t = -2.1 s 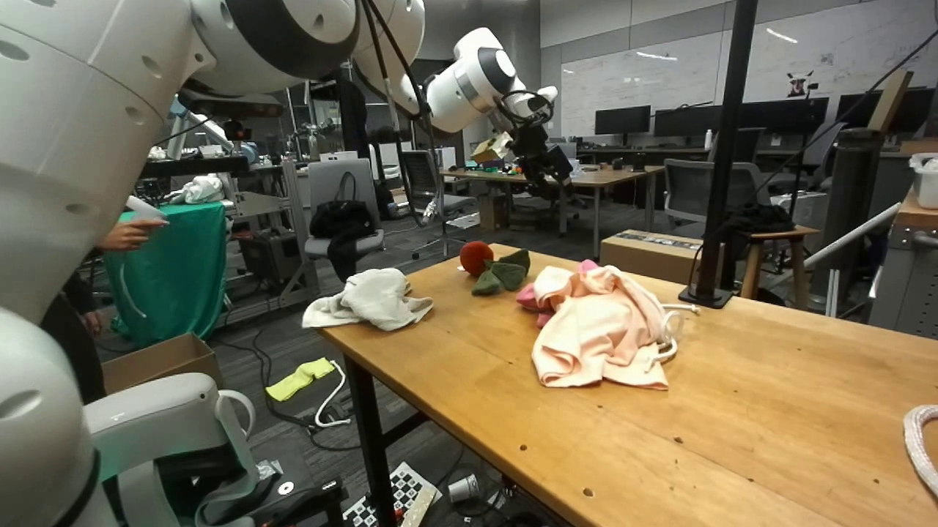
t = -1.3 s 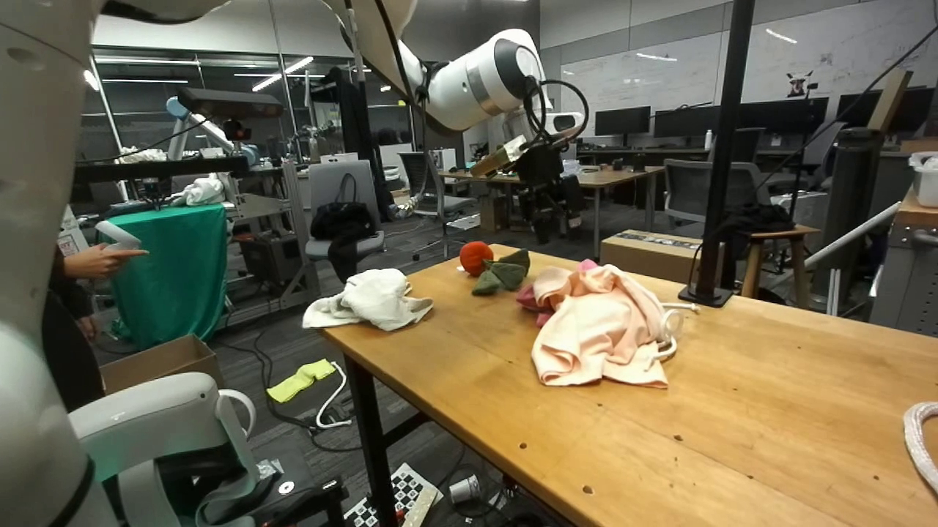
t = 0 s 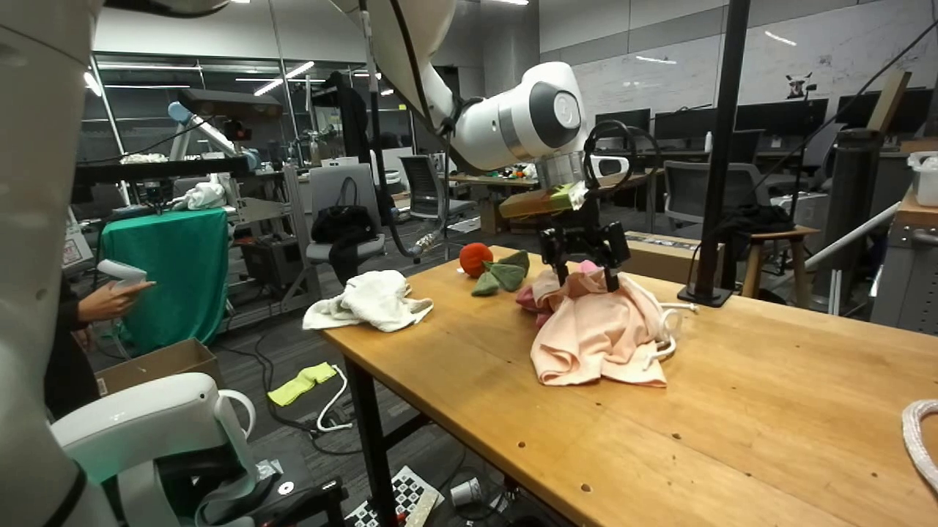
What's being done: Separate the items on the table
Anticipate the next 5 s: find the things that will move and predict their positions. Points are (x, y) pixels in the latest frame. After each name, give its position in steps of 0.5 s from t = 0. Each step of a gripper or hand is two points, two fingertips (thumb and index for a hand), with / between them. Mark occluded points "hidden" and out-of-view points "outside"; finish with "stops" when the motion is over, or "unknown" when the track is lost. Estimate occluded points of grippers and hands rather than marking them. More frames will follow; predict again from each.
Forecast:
peach shirt: (601, 326) (601, 329) (602, 332) (597, 317) (582, 268) (549, 236) (520, 209) (527, 199) (571, 201) (628, 205) (691, 213)
thin white rope: (651, 316) (651, 316) (652, 316) (648, 314) (636, 309) (625, 335) (621, 347) stops
human hand on the left: (126, 281)/(155, 283) (116, 287)/(142, 294) (98, 261)/(116, 269) (74, 226)/(90, 233) (41, 173)/(65, 180) (34, 140)/(65, 154) (41, 134)/(73, 146) (56, 145)/(88, 151) (89, 166)/(118, 171) (131, 192)/(155, 198) (145, 221)/(166, 227)
human hand on the right: (91, 334)/(88, 348) (91, 335)/(88, 350) (98, 334)/(95, 349) (105, 333)/(102, 348) (112, 331)/(109, 346) (115, 329)/(112, 343) (120, 325)/(117, 339) (139, 321)/(136, 336) (148, 320)/(145, 335) stops
gripper: (613, 290)/(569, 288) (611, 311)/(569, 305) (595, 323)/(579, 319) (592, 306)/(587, 305) (581, 220)/(575, 220) (550, 155)/(545, 155) (512, 113)/(507, 115) (525, 105)/(520, 107) (564, 115)/(560, 116) (625, 137)/(620, 138) (689, 145)/(683, 146)

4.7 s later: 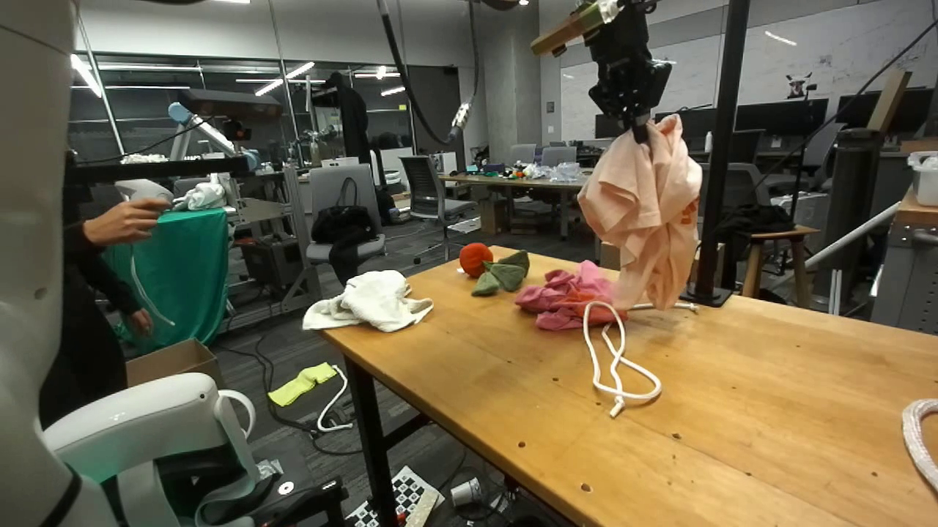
peach shirt: (646, 206) (713, 216) (770, 226) (797, 271) (803, 322) stops
human hand on the left: (145, 201)/(167, 206) (145, 231)/(165, 238) (144, 255)/(161, 261) (144, 263)/(157, 268) outside outside outside outside outside (136, 233)/(167, 235) (166, 250)/(191, 253)
human hand on the right: (151, 321)/(148, 335) (153, 320)/(150, 334) (155, 319)/(152, 334) (156, 319)/(153, 333) (155, 317)/(153, 331) (152, 315)/(149, 329) (146, 315)/(143, 329) (134, 319)/(131, 334) (121, 324)/(118, 339) (111, 328)/(108, 343) (104, 333)/(101, 347)
gripper: (645, 141)/(640, 141) (712, 149)/(706, 150) (777, 164)/(771, 165) (811, 171)/(804, 172) (823, 164)/(785, 171) (782, 157)/(730, 171) (655, 168)/(614, 180) (566, 201)/(531, 204) (534, 227)/(497, 224) (530, 240)/(493, 232) (535, 260)/(501, 248)

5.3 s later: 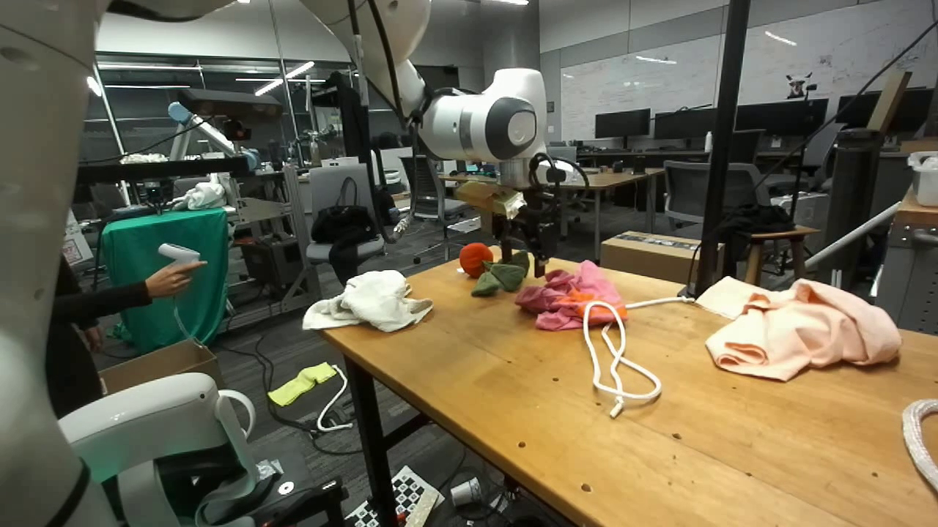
pink and orange cloth: (572, 299) (572, 299) (572, 299) (575, 301) (579, 299) (585, 291) (591, 284) (595, 276) (597, 260) (583, 233) (567, 222)
human hand on the left: (182, 262)/(205, 263) (189, 272)/(212, 273) (186, 275)/(209, 277) (179, 273)/(201, 277) (178, 270)/(199, 274) (185, 266)/(206, 269) (193, 261)/(213, 263) (200, 257)/(219, 259) (179, 228)/(199, 229) (134, 201)/(158, 203) (88, 199)/(116, 201)
human hand on the right: (103, 334)/(100, 348) outside outside outside (112, 334)/(108, 350) (115, 332)/(111, 348) (118, 330)/(115, 345) (122, 327)/(119, 342) (128, 325)/(125, 340) (133, 326)/(131, 342) (137, 324)/(135, 339)
gripper: (540, 275)/(509, 261) (559, 291)/(529, 279) (577, 295)/(548, 284) (578, 304)/(557, 296) (571, 302)/(567, 301) (588, 280)/(585, 279) (592, 266)/(589, 265) (589, 256)/(587, 255) (594, 243)/(592, 242) (585, 213)/(583, 212) (568, 189)/(565, 189)

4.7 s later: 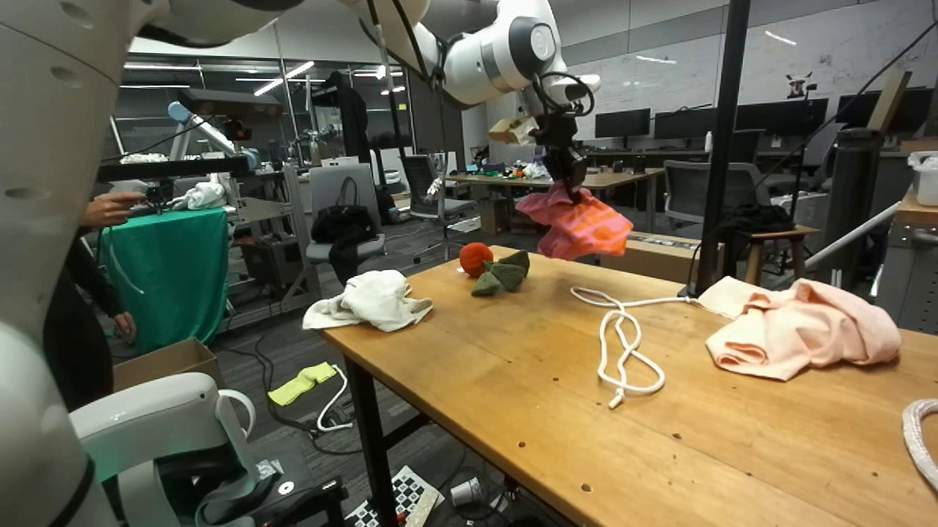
pink and orange cloth: (576, 222) (563, 221) (545, 235) (509, 264) (468, 277) (431, 276) (418, 287) (416, 305) (414, 323) (424, 332) (440, 338)
human hand on the left: (117, 193)/(144, 196) (73, 202)/(103, 203) (44, 206)/(75, 209) (32, 211)/(65, 216) (21, 212)/(52, 218) (9, 209)/(35, 214) (17, 214)/(43, 219) (37, 222)/(63, 229) (56, 231)/(84, 239) (78, 237)/(105, 244) (101, 243)/(126, 247)
gripper: (578, 202)/(576, 202) (564, 189)/(562, 189) (556, 206)/(553, 206) (516, 233)/(513, 232) (484, 263)/(481, 262) (448, 252)/(445, 251) (413, 255)/(409, 254) (397, 279)/(393, 278) (420, 295)/(416, 294) (452, 306)/(449, 305) (451, 310)/(449, 308)

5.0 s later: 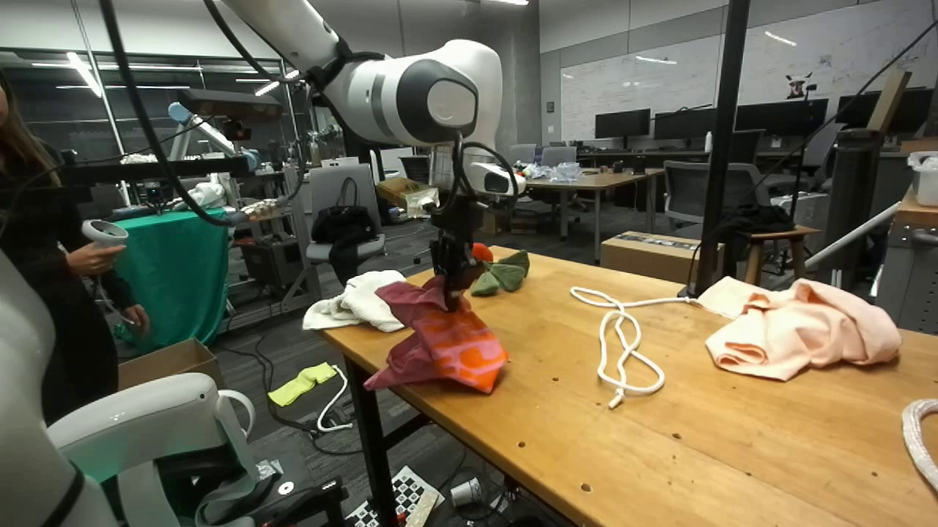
pink and orange cloth: (440, 338) (458, 334) (468, 343) stops
human hand on the left: (101, 243)/(126, 247) (112, 255)/(133, 260) (109, 251)/(132, 257) (116, 243)/(141, 247) (124, 234)/(151, 237) (134, 227)/(163, 228) (158, 249)/(186, 250) (181, 264)/(206, 267) (195, 290)/(218, 291) (193, 305)/(217, 307) (187, 320)/(211, 323)
human hand on the right: (148, 316)/(145, 334) (148, 315)/(145, 332) (148, 315)/(145, 332) (146, 315)/(143, 333) (144, 316)/(141, 333) (141, 316)/(138, 334) (123, 319)/(119, 334) outside outside outside outside
gripper: (451, 310)/(449, 308) (467, 309)/(465, 307) (480, 328)/(478, 325) (480, 326)/(467, 313) (476, 277)/(453, 263) (496, 247)/(471, 235) (531, 254)/(506, 239) (558, 268)/(532, 251) (587, 279)/(559, 265) (626, 295)/(597, 281) (652, 303)/(624, 288)

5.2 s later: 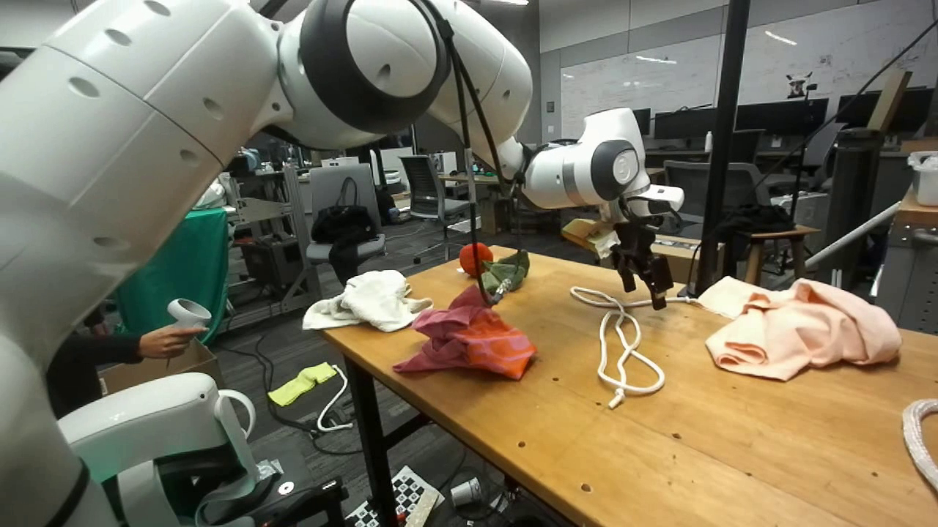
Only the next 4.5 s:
thin white rope: (626, 338) (626, 338) (626, 338) (622, 339) (611, 343) (600, 346) stops
human hand on the left: (182, 325)/(205, 329) (160, 324)/(183, 329) (142, 307)/(169, 313) (131, 292)/(160, 297) (133, 281)/(161, 285) (136, 270)/(162, 272) (120, 230)/(149, 233) (85, 175)/(118, 180) (25, 132)/(58, 146) (4, 117)/(28, 124)
human hand on the right: outside outside outside (129, 330)/(126, 344) (130, 329)/(127, 343) (132, 327)/(127, 343) (137, 324)/(133, 340) (144, 321)/(141, 337) (152, 320)/(148, 336) (155, 318)/(151, 335)
gripper: (660, 307)/(632, 292) (671, 321)/(643, 304) (673, 323)/(645, 306) (642, 326)/(617, 308) (592, 328)/(569, 310) (587, 335)/(564, 316) (585, 297)/(562, 280) (548, 240)/(524, 232) (451, 170)/(420, 169) (404, 131)/(367, 129)

